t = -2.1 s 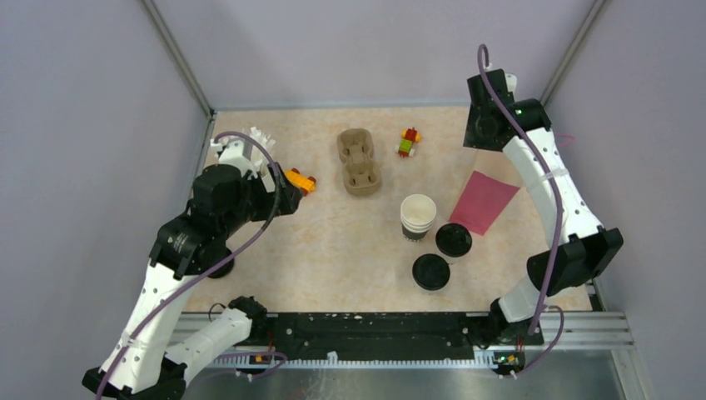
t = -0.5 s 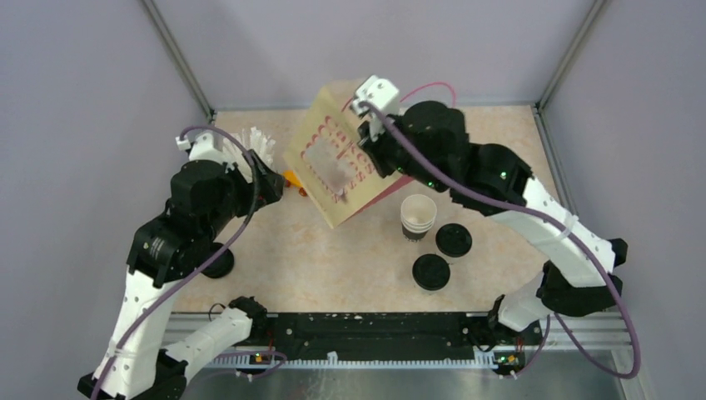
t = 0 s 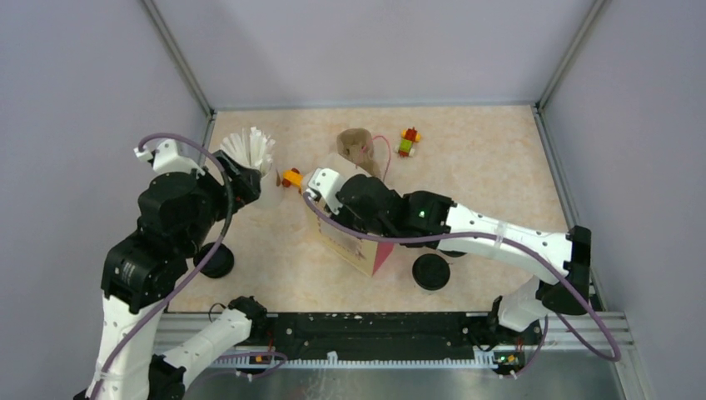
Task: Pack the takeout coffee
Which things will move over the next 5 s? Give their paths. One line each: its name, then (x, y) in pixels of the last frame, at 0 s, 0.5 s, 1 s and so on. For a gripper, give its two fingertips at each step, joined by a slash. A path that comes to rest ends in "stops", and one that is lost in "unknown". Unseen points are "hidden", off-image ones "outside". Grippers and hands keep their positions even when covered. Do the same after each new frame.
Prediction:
paper bag with pink handles: (351, 220) (333, 230) stops
robot's left gripper: (226, 188)/(258, 171) (248, 204)/(277, 185) (258, 221)/(287, 203) (259, 229)/(287, 213) (260, 234)/(288, 216) (260, 234)/(289, 216) (262, 235)/(290, 215) (264, 236)/(291, 214) (263, 237)/(290, 215) (263, 238)/(290, 215) (255, 243)/(283, 220)
robot's right gripper: (341, 215)/(341, 215) (322, 233)/(331, 218) (329, 185)/(347, 170) (381, 123)/(400, 119) (368, 153)/(382, 149) (351, 148)/(362, 145) (348, 156)/(360, 152) stops

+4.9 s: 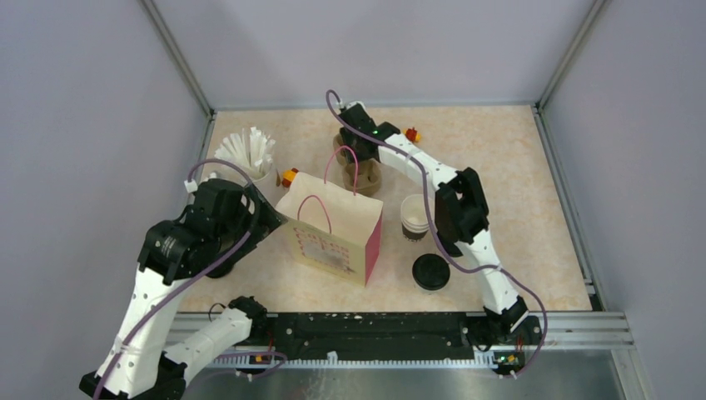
brown pulp cup carrier: (357, 161) (359, 159) (360, 148) (373, 120) (365, 118) (351, 124) (341, 144) (337, 167) (332, 190) (333, 199) (337, 206)
robot's left gripper: (257, 243)/(284, 219) (253, 245)/(281, 221) (253, 244)/(281, 220) (250, 236)/(279, 215) (252, 207)/(282, 192) (267, 200)/(293, 188) (274, 203)/(293, 193) (270, 210)/(288, 200) (265, 216)/(284, 206) (265, 216)/(281, 208) (264, 212)/(276, 207)
robot's right gripper: (352, 159)/(359, 156) (355, 156)/(362, 154) (355, 145)/(363, 143) (365, 123)/(373, 121) (382, 89)/(391, 87) (357, 112)/(364, 107) (326, 162)/(332, 156) (322, 183)/(328, 177) (326, 193)/(331, 186) (327, 202)/(331, 194) (332, 207)/(336, 199)

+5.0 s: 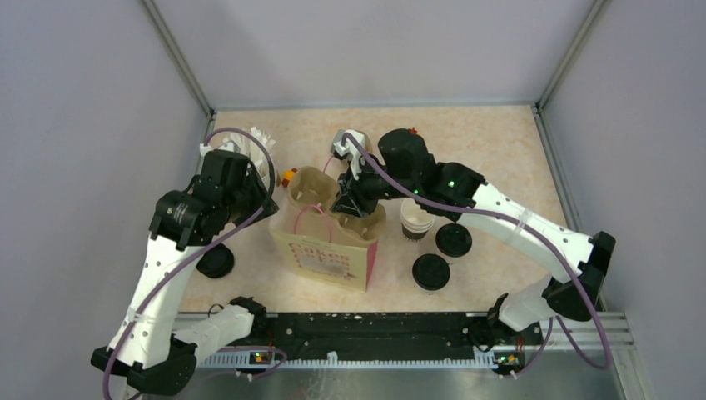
paper bag with pink handles: (327, 238) (332, 235) (332, 235) (333, 235) (333, 235) (341, 235) stops
brown pulp cup carrier: (336, 206) (341, 210) (339, 213) (332, 202) (330, 208) (339, 214) (345, 223) (346, 228) (346, 231) (346, 239) (346, 242)
robot's left gripper: (263, 213)/(276, 206) (279, 205)/(290, 199) (280, 206)/(290, 201) (278, 208)/(288, 203) (281, 211)/(288, 207) (272, 206)/(286, 198) (270, 209)/(286, 200) (273, 211)/(289, 202) (269, 215)/(290, 204) (263, 212)/(289, 201) (260, 216)/(291, 204)
robot's right gripper: (332, 207)/(335, 199) (337, 211)/(340, 202) (335, 214)/(338, 205) (326, 203)/(330, 194) (329, 210)/(333, 202) (338, 214)/(341, 206) (339, 225)/(343, 217) (343, 228)/(346, 219) (343, 230)/(348, 218) (335, 217)/(343, 199) (324, 191)/(339, 171)

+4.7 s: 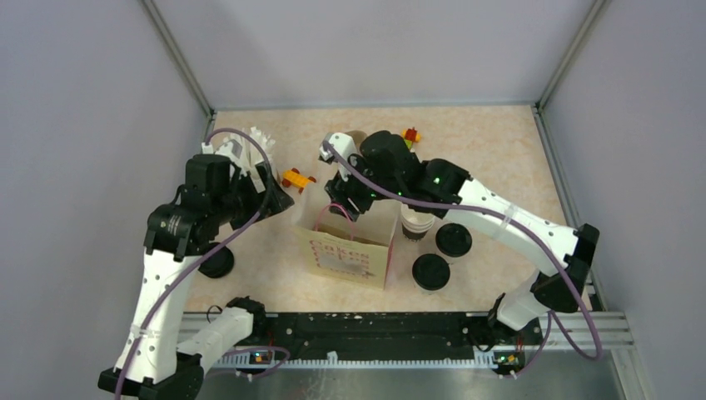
robot's left gripper: (262, 212)/(291, 200) (259, 221)/(289, 209) (273, 232)/(300, 223) (275, 232)/(298, 225) (277, 241)/(296, 235) (283, 236)/(300, 229) (273, 212)/(296, 205) (283, 200)/(305, 194) (289, 198)/(306, 194) (302, 197)/(302, 197) (301, 193)/(301, 193)
robot's right gripper: (330, 209)/(340, 191) (329, 178)/(351, 155) (349, 187)/(374, 160) (358, 191)/(381, 167) (353, 196)/(374, 172) (358, 204)/(374, 182) (361, 200)/(367, 189) (358, 186)/(360, 183) (356, 184)/(358, 180) (354, 188)/(367, 168) (379, 173)/(406, 160)

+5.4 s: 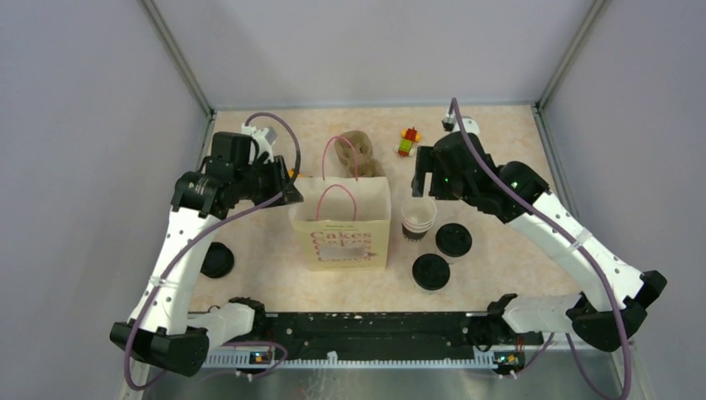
white coffee cup with black lid: (453, 242) (453, 242) (453, 242) (453, 242) (453, 242) (453, 242) (453, 242) (453, 242) (455, 237) (452, 222) (411, 203)
robot's left gripper: (293, 199)/(302, 198) (284, 197)/(305, 194) (280, 200)/(308, 196) (279, 200)/(309, 196) (277, 205)/(307, 200) stops
robot's right gripper: (414, 183)/(447, 184) (441, 225)/(475, 236) (439, 231)/(474, 237) (440, 233)/(474, 235) (441, 234)/(476, 235) (440, 234)/(474, 234) (439, 234)/(469, 233) (439, 235)/(470, 234) (445, 237)/(473, 236) (445, 204)/(475, 202) (434, 144)/(466, 140)

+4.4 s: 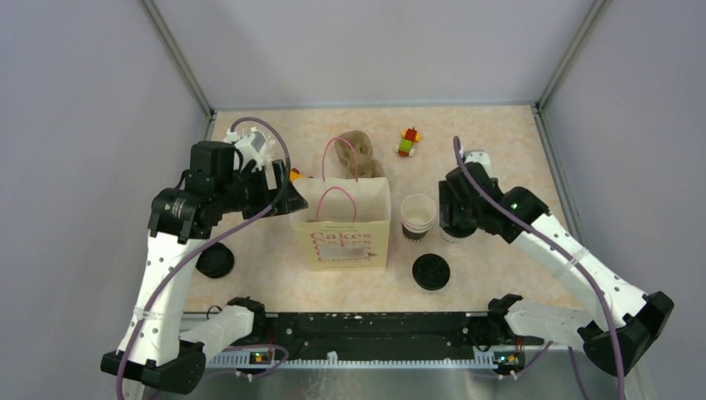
white coffee cup with black lid: (458, 224) (417, 206) (376, 188) (353, 183) (343, 188) (351, 175) (359, 165) (360, 165) (363, 163) (355, 179) (349, 203)
robot's left gripper: (279, 208)/(306, 203) (276, 205)/(301, 199) (277, 206)/(300, 197) (281, 202)/(299, 194) (283, 197)/(300, 191) (288, 191)/(302, 187) (287, 191)/(300, 187) (287, 193)/(300, 190) stops
robot's right gripper: (446, 215)/(476, 213) (438, 153)/(470, 150) (383, 157)/(406, 139) (358, 183)/(375, 155) (345, 198)/(355, 168) (341, 199)/(351, 168) (358, 178)/(376, 149) (359, 177)/(377, 149) (363, 175)/(382, 147) (357, 191)/(371, 161) (353, 215)/(359, 184)

